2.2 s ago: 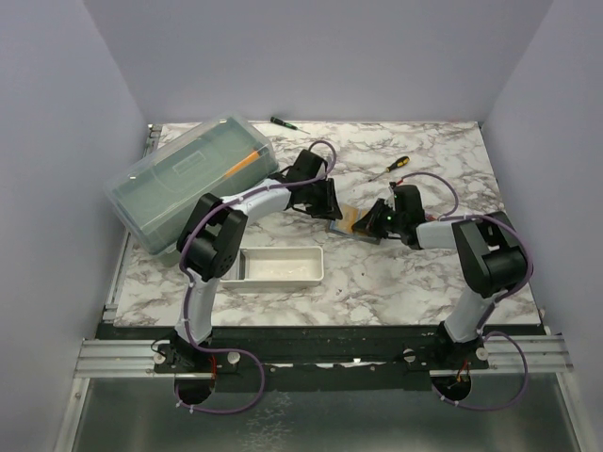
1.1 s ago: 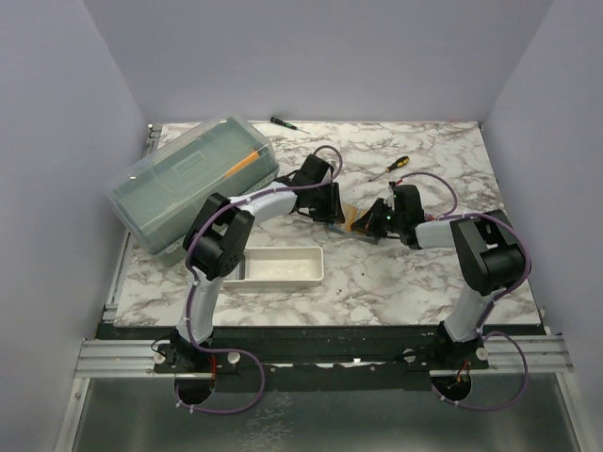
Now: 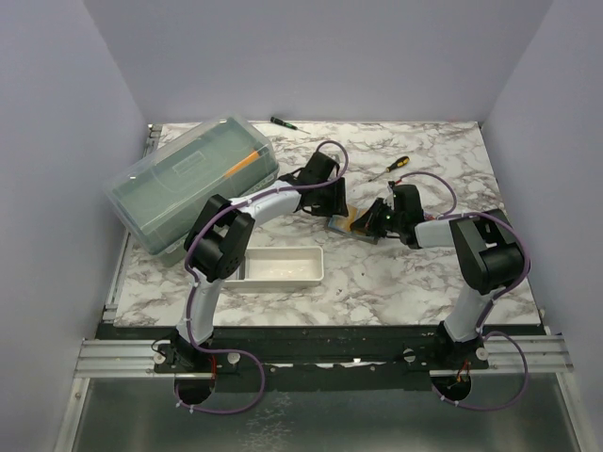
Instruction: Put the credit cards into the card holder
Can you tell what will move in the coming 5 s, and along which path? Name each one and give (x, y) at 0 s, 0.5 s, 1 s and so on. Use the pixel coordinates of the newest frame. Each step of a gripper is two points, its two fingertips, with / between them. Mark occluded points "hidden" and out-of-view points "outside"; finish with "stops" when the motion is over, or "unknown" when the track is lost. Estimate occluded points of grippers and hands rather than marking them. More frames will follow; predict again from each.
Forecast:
gold credit card: (354, 219) (354, 219) (361, 223) (365, 224) hidden (367, 223) stops
robot's left gripper: (333, 215)/(347, 214) (336, 216)/(347, 216) (345, 216)/(355, 216) (366, 217)/(377, 217) (339, 208)/(356, 209) (250, 177)/(283, 183) (241, 193)/(275, 200) (240, 196)/(273, 204) (242, 197)/(275, 205) stops
robot's right gripper: (352, 226)/(352, 226) (352, 226)/(352, 226) (355, 225)/(360, 228) (386, 219)/(396, 225) (369, 210)/(387, 214) (264, 248)/(279, 250) (225, 261)/(241, 267) (224, 262)/(239, 267) (232, 266)/(235, 267) (236, 266)/(236, 266) (238, 262)/(238, 262)

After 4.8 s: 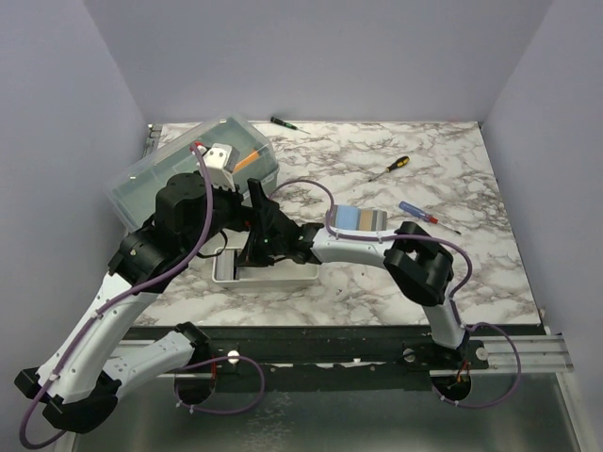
black credit card: (236, 265) (237, 263) (259, 256) (307, 236) (357, 213) (361, 211) (361, 209) (358, 203) (353, 220) stops
robot's left gripper: (244, 197)/(278, 204) (242, 195)/(276, 200) (246, 196)/(280, 199) (275, 195)/(304, 196) (328, 212)/(340, 203) (350, 205)/(353, 200) (358, 211)/(359, 209) (358, 197)/(358, 197) (351, 220)/(351, 220) stops
robot's right gripper: (237, 265)/(237, 265) (240, 262)/(240, 262) (253, 264)/(253, 264) (339, 219)/(339, 219) (370, 212)/(370, 212) (368, 212)/(368, 212) (370, 208)/(370, 208) (376, 207)/(379, 209) (376, 222)/(376, 222) stops

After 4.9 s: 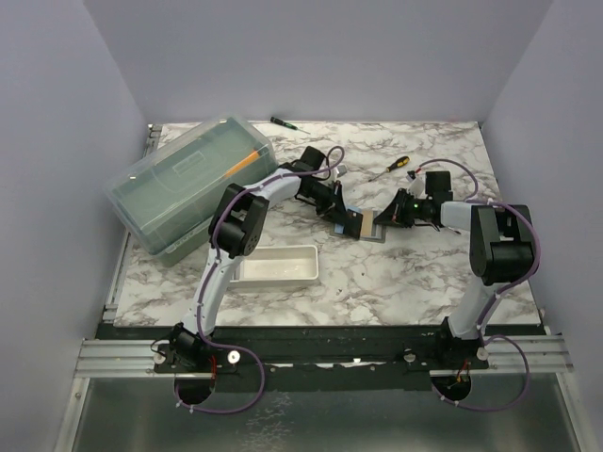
grey card holder with blue sleeves: (358, 224) (358, 224) (359, 224) (358, 224) (354, 223) (352, 224) (352, 230) (354, 235) (355, 238) stops
black credit card: (353, 224) (355, 220) (359, 221) (360, 222) (358, 222) (358, 225) (358, 232) (358, 236) (359, 238) (360, 240) (366, 242)
robot's left gripper: (350, 224)/(350, 224) (353, 220)/(353, 220) (356, 221)/(357, 221) (359, 222)/(368, 222) (351, 217)/(369, 218) (352, 218)/(375, 222) (348, 224)/(371, 229) (348, 225)/(370, 226) (345, 230)/(367, 233) (352, 232)/(372, 234) (360, 239)/(379, 238)
robot's right gripper: (376, 221)/(376, 221) (376, 221)/(376, 221) (379, 219)/(381, 221) (383, 223)/(384, 224) (383, 226)/(383, 227) (382, 227)/(383, 227) (382, 229)/(384, 230) (385, 230)/(392, 234) (379, 231)/(386, 236) (376, 237)/(379, 239) (375, 237)/(377, 240)

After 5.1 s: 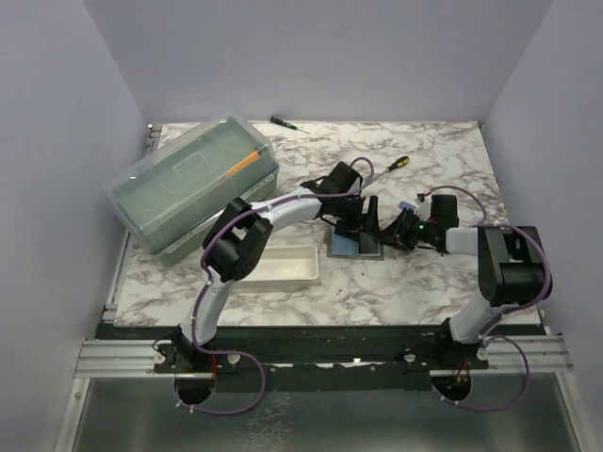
silver credit card: hidden hidden (236, 265) (236, 265) (236, 265) (232, 265) (231, 265) (233, 264) (276, 264) (369, 235) (366, 243)
robot's left gripper: (360, 240)/(380, 239) (351, 225)/(375, 229) (281, 178)/(313, 192) (255, 187)/(289, 203) (253, 193)/(286, 211) (254, 195)/(287, 213) (256, 196)/(289, 213) (259, 195)/(292, 211) (272, 187)/(305, 199) (324, 225)/(342, 226) (337, 245)/(345, 245)
robot's right gripper: (375, 237)/(378, 240) (388, 227)/(401, 235) (298, 234)/(314, 239) (225, 254)/(244, 259) (221, 261)/(240, 267) (227, 266)/(233, 268) (231, 265)/(232, 265) (235, 262)/(235, 262) (280, 260)/(280, 260) (373, 233)/(373, 233) (371, 241)/(371, 241)

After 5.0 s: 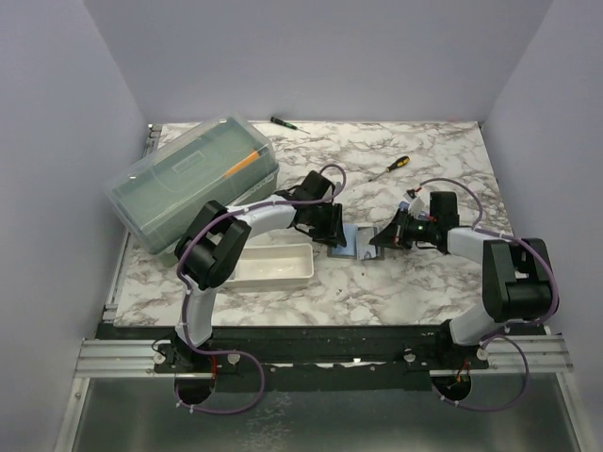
silver credit card: (366, 243) (365, 245) (362, 244) (360, 242) (357, 240) (352, 240) (348, 240) stops
robot's left gripper: (337, 245)/(345, 245) (335, 243)/(342, 242) (327, 241)/(338, 241) (328, 241)/(335, 241) (328, 241)/(335, 241) (328, 241)/(334, 241) (328, 241)/(334, 241) (327, 242)/(332, 242) (329, 228)/(340, 228) (332, 233)/(345, 233) (335, 238)/(345, 237)
robot's right gripper: (371, 241)/(371, 241) (371, 244)/(371, 244) (368, 243)/(368, 243) (366, 239)/(366, 239) (363, 236)/(363, 236) (360, 230)/(365, 234) (351, 233)/(358, 236) (344, 232)/(353, 236) (349, 241)/(350, 241) stops

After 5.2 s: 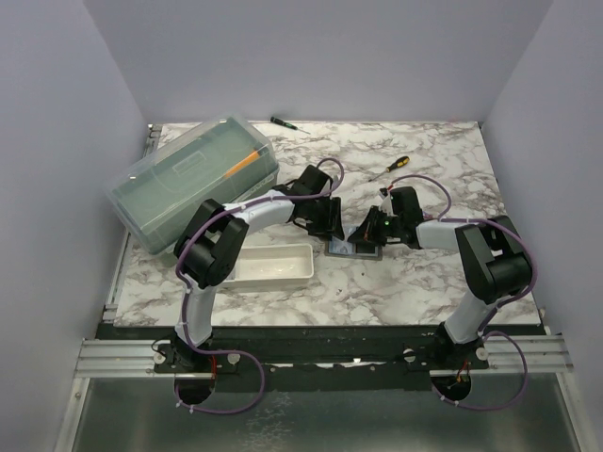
robot's left gripper: (333, 238)/(344, 238) (335, 239)/(342, 239) (340, 238)/(346, 238) (350, 236)/(358, 236) (356, 238)/(369, 239) (349, 241)/(362, 242) (305, 213)/(328, 217) (241, 178)/(275, 184) (242, 190)/(275, 198) stops
robot's right gripper: (349, 239)/(349, 239) (349, 239)/(349, 239) (353, 240)/(354, 240) (366, 229)/(372, 231) (374, 229)/(381, 232) (367, 230)/(378, 235) (336, 235)/(351, 237) (242, 254)/(258, 258) (218, 261)/(236, 266) (220, 265)/(229, 267) (226, 266)/(227, 267)

